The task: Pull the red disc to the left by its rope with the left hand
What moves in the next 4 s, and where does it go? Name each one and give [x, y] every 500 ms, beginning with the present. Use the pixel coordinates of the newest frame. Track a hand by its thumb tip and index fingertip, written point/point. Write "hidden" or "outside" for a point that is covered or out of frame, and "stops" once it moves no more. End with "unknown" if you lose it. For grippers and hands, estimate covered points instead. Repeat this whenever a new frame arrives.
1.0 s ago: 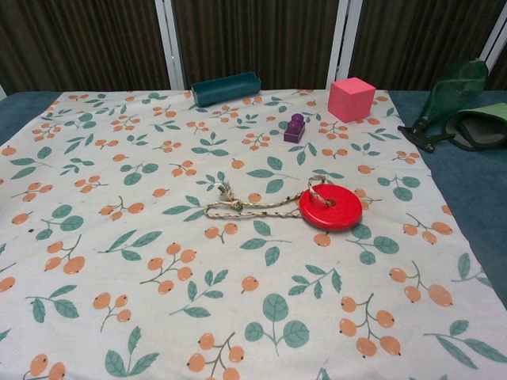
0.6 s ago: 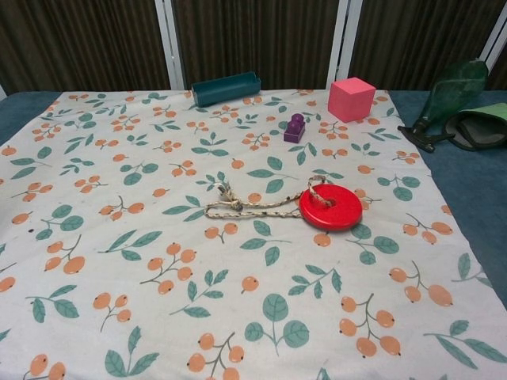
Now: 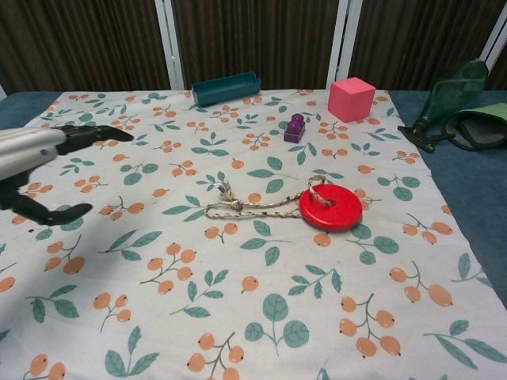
red disc with rope loop: [326, 207] [326, 207] [326, 207] [326, 207] [326, 207] [326, 207] [276, 199] [61, 193] [44, 194]
five-fingered robot hand: [91, 207]/[132, 139] [183, 223]/[224, 168] [207, 242]/[243, 202] [202, 241]/[229, 217] [200, 237]/[219, 218] [192, 231]/[190, 227] [99, 172]/[97, 168] outside outside

